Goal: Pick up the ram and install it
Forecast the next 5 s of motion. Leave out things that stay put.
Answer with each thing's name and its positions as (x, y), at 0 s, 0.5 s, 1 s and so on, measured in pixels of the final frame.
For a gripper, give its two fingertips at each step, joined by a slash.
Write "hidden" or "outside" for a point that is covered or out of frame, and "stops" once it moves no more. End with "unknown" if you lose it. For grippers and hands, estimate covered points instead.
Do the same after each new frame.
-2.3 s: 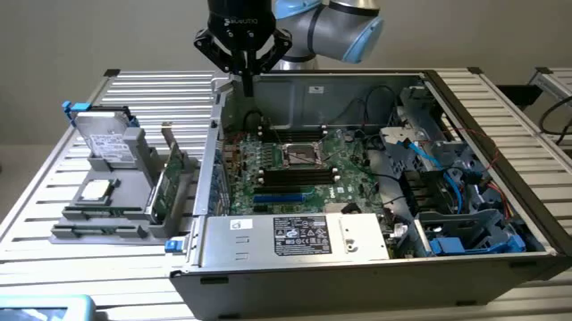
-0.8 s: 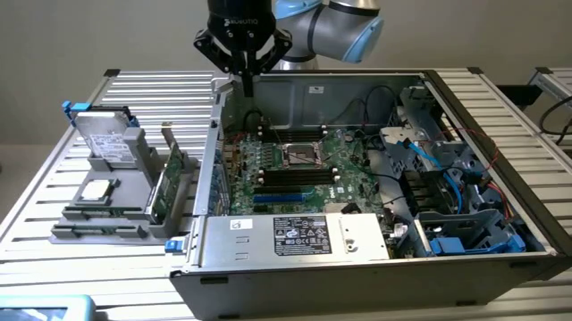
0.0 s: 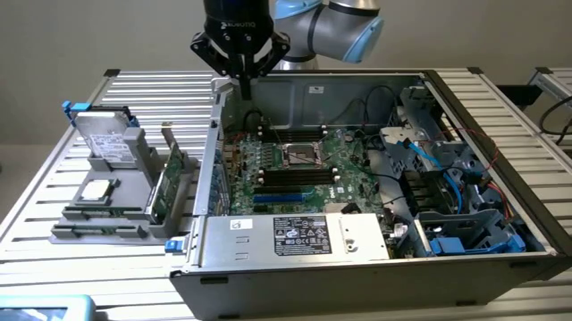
gripper: (247, 97)/(247, 97) (245, 99)/(244, 99) (238, 101)/(238, 101) (225, 101)/(225, 101) (211, 102)/(211, 102) (197, 103)/(197, 103) (184, 105)/(184, 105) (172, 111)/(172, 111) (162, 119)/(161, 119) (151, 126)/(150, 126) (142, 131)/(141, 131)

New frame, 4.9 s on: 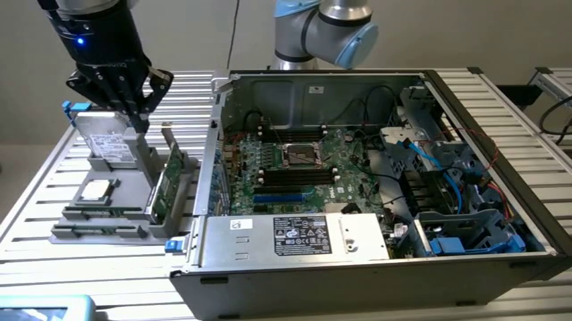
gripper: (143, 130)/(143, 130) (135, 138)/(135, 138) (130, 149)/(129, 149) (121, 157)/(120, 157) (110, 163)/(109, 163) (99, 167)/(98, 167) (95, 171)/(94, 171) (89, 175)/(89, 175) (85, 176)/(84, 176) stops

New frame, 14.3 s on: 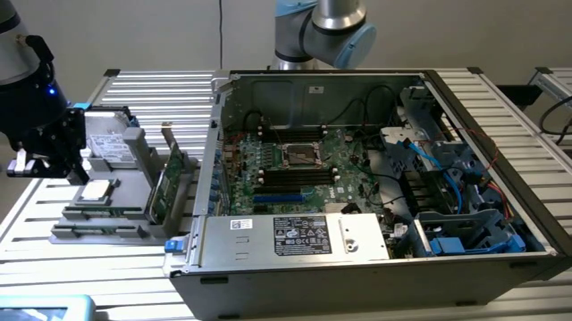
gripper: (80, 183)/(80, 183) (80, 183)/(80, 183) (81, 182)/(80, 183) (84, 179)/(78, 190) (86, 181)/(78, 195) (87, 185)/(79, 199) (89, 191)/(81, 205) (91, 197)/(83, 212) (94, 201)/(86, 215) (96, 205)/(89, 220) (99, 209)/(91, 223)

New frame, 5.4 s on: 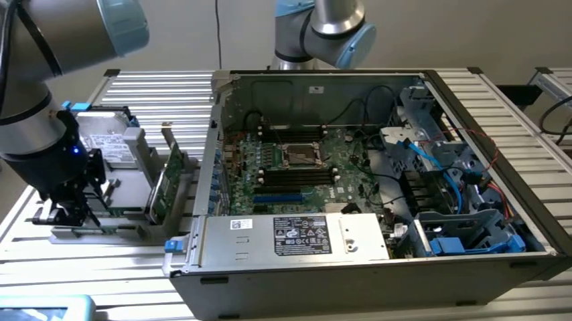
green RAM stick: (97, 229) (97, 229) (97, 229) (97, 229) (97, 229) (97, 229) (96, 228) (94, 226) (93, 223) (85, 216) (79, 209)
gripper: (101, 212)/(93, 227) (103, 216)/(95, 230) (105, 218)/(98, 233) (107, 221)/(100, 236) (108, 223)/(101, 237) (109, 222)/(103, 236) (109, 223)/(102, 237) (106, 228)/(104, 233) (101, 223)/(100, 225) (95, 216)/(94, 218) (87, 208)/(86, 210)

